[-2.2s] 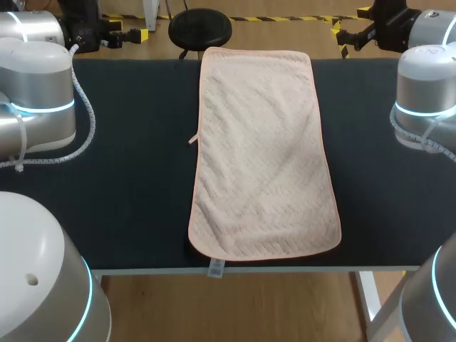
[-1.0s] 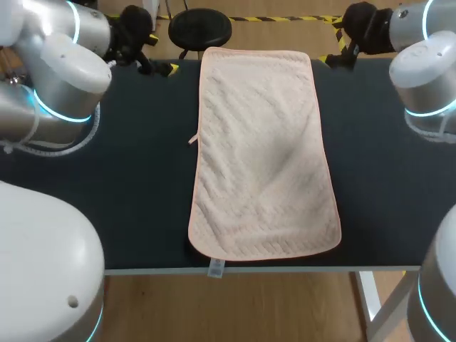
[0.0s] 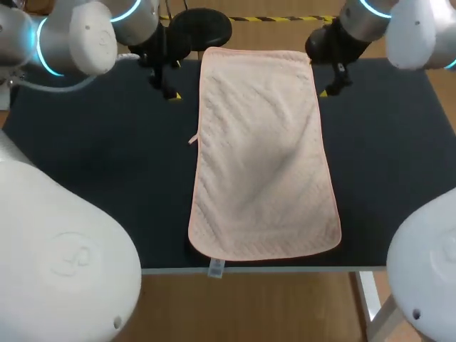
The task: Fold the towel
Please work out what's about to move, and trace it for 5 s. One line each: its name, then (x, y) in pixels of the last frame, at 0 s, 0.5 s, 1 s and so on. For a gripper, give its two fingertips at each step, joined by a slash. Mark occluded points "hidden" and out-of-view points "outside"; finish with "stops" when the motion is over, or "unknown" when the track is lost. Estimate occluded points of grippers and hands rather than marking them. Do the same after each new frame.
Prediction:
pink towel: (262, 158) (262, 158) (262, 158) (262, 158) (262, 158) (262, 158) (262, 158) (262, 158) (262, 155) (260, 142) (260, 102)
robot's left gripper: (179, 69)/(179, 97) (187, 80)/(191, 107) (194, 96)/(197, 120) (205, 107)/(204, 131) (209, 110)/(208, 133) (212, 116)/(211, 138) (211, 120)/(211, 140) (210, 127)/(210, 133) (209, 124)/(209, 124) (203, 95)/(203, 95) (199, 23)/(199, 23)
robot's right gripper: (321, 96)/(311, 68) (319, 109)/(316, 83) (313, 121)/(311, 97) (316, 130)/(314, 107) (317, 135)/(314, 113) (318, 137)/(314, 115) (318, 140)/(314, 119) (317, 140)/(314, 126) (315, 128)/(315, 128) (321, 105)/(320, 105) (330, 33)/(330, 32)

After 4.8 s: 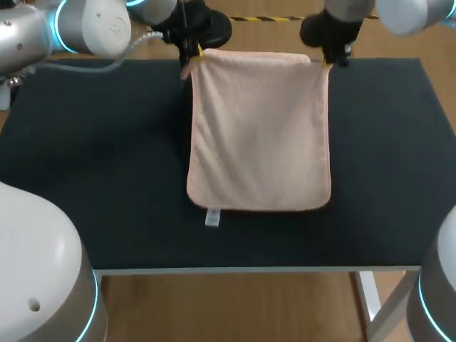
pink towel: (259, 130) (260, 61) (258, 37) (259, 65) (258, 99) (258, 109) (257, 118) (257, 126) stops
robot's left gripper: (202, 54)/(202, 55) outside outside (191, 19)/(191, 19) (187, 68)/(187, 68) (193, 87)/(193, 88) (200, 96)/(200, 96) (202, 92)/(203, 96) (193, 57)/(198, 77) (169, 47)/(167, 69) (167, 46)/(164, 69)
robot's right gripper: (325, 67)/(325, 66) outside outside (338, 24)/(338, 23) (338, 69)/(337, 69) (332, 93)/(332, 93) (324, 102)/(324, 102) (320, 100)/(318, 94) (323, 84)/(318, 59) (333, 80)/(327, 51) (333, 79)/(323, 52)

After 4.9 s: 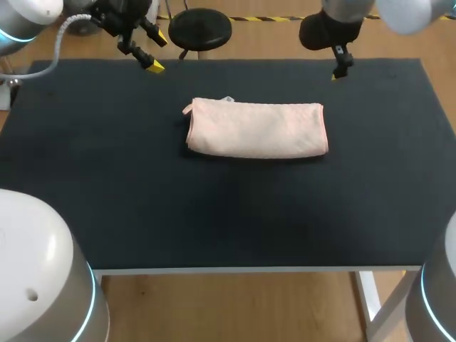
pink towel: (257, 129) (257, 129) (257, 129) (257, 129) (257, 129) (257, 129) (257, 129) (257, 129) (257, 129) (256, 127) (243, 121)
robot's right gripper: (334, 80)/(324, 52) (331, 89)/(330, 63) (320, 87)/(329, 68) (328, 87)/(343, 80) (323, 97)/(341, 99) (319, 121)/(336, 125) (310, 129)/(325, 135) (305, 129)/(320, 137) (298, 128)/(311, 137) (292, 129)/(300, 132) (272, 100)/(274, 100)

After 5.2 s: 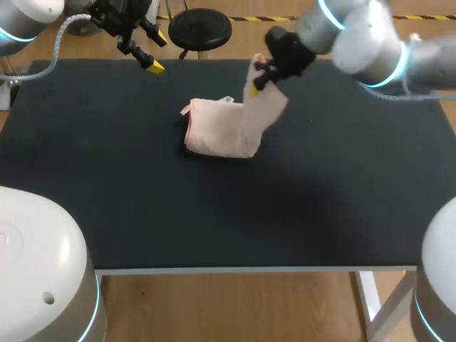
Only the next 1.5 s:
pink towel: (236, 118) (217, 121) (214, 124) (214, 124)
robot's right gripper: (251, 96)/(253, 96) (197, 110)/(204, 110) (178, 97)/(201, 100) (217, 88)/(238, 79)

